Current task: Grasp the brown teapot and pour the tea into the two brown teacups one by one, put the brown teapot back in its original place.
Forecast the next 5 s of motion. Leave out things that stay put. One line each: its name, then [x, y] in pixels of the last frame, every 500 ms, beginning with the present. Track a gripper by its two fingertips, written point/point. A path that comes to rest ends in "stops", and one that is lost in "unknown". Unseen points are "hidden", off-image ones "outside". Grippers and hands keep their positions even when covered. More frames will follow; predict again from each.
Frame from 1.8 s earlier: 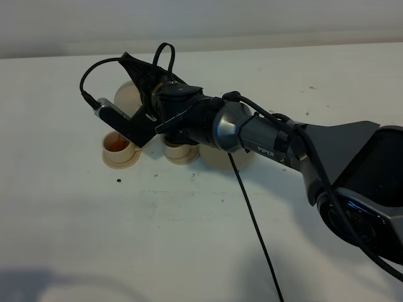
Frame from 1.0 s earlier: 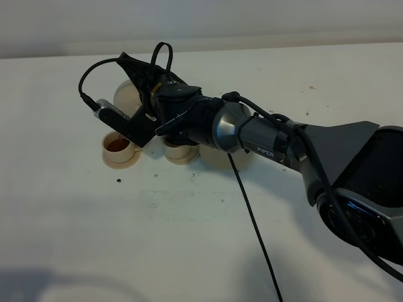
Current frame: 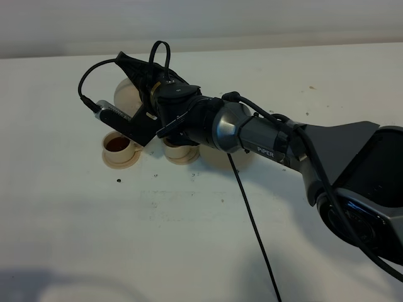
brown teapot: [136, 103] [140, 107] [143, 112] [149, 121] [139, 143] [130, 166] [143, 149] [175, 121] [205, 115] [201, 111] [196, 106]
black robot gripper: [155, 103]/[151, 98] [161, 108]/[157, 103] [166, 113]/[164, 108] [173, 127]/[172, 122] [162, 155]/[163, 149] [151, 179]/[153, 174] [164, 161]/[166, 156] [197, 130]/[198, 125] [227, 121]/[227, 116] [224, 115]/[222, 109] [219, 108]/[217, 103]

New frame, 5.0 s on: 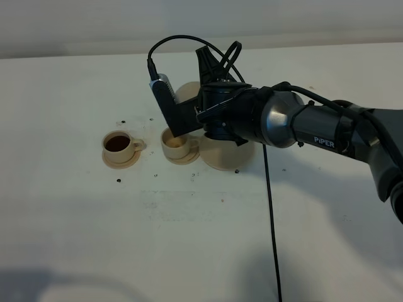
brown teapot: [196, 106] [198, 107] [199, 109] [199, 107] [198, 104] [196, 104] [195, 104] [193, 102] [191, 101] stops
black robot gripper: [219, 108]/[217, 103] [219, 108]/[216, 103] [220, 109]/[216, 104] [218, 106]/[214, 101] [216, 103]/[212, 99] [213, 102]/[209, 98] [212, 101]/[207, 98] [209, 99]/[204, 95] [206, 98]/[201, 94] stops

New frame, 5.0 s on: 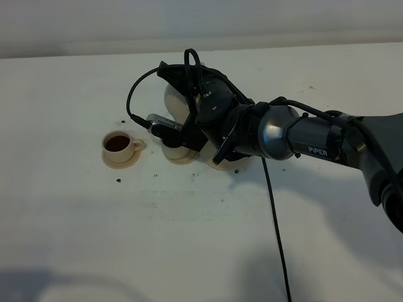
brown teapot: [188, 101] [191, 103] [198, 107] [211, 117] [195, 142] [160, 174] [184, 165] [217, 128] [221, 135] [226, 137] [226, 137]
black robot gripper: [203, 98]/[198, 95] [208, 101]/[203, 97] [218, 106]/[214, 102] [235, 119]/[233, 114] [219, 152]/[220, 146] [182, 193]/[186, 188] [202, 183]/[206, 179] [234, 146]/[238, 142] [237, 152]/[241, 148] [241, 153]/[246, 150] [242, 153]/[246, 150]

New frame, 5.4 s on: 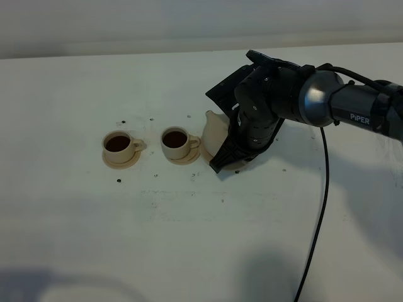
black robot gripper: [242, 153]/[246, 149] [238, 159]/[256, 148] [272, 185]/[298, 170] [333, 252]/[359, 238] [373, 301]/[398, 290] outside outside outside outside outside outside

